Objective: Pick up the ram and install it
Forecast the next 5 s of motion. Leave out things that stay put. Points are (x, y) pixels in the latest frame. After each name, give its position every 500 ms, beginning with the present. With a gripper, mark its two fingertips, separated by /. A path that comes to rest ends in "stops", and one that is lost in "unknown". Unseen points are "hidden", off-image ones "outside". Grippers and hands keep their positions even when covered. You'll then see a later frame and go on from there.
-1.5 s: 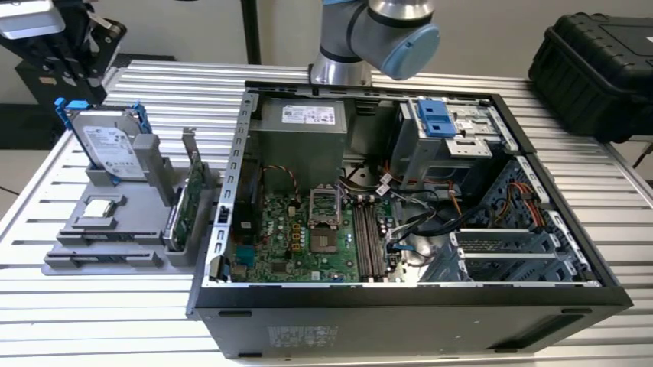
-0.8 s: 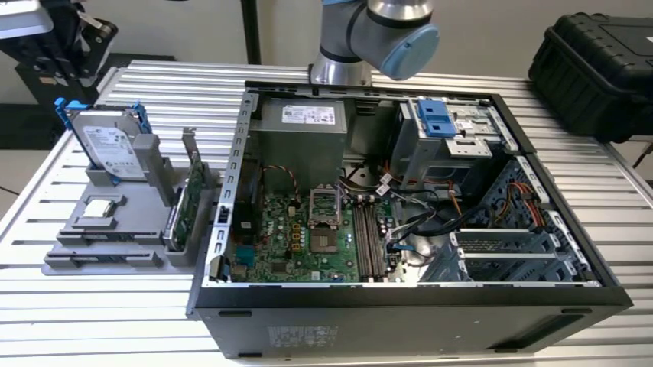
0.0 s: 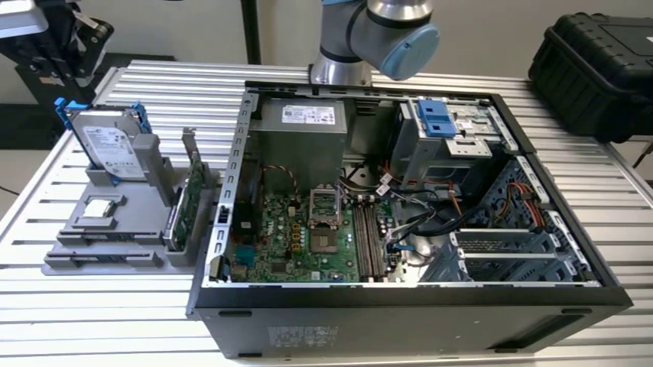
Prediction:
gripper: (86, 99)/(86, 99) (85, 100)/(85, 100) (84, 101)/(84, 101) (82, 102)/(82, 102) (81, 104)/(81, 104) (80, 107)/(80, 107) (78, 109)/(78, 109) (76, 112)/(76, 112) (74, 116)/(74, 116) (72, 120)/(72, 120) (70, 123)/(70, 123)

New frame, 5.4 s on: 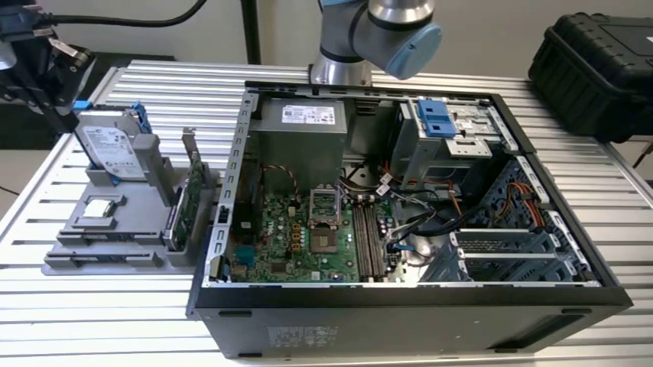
gripper: (69, 126)/(69, 126) (66, 130)/(66, 130) (64, 133)/(64, 133) (62, 137)/(62, 137) (60, 141)/(60, 141) (58, 144)/(58, 144) (56, 148)/(56, 148) (54, 152)/(54, 152) (53, 155)/(53, 155) (51, 158)/(51, 158) (50, 160)/(50, 160)

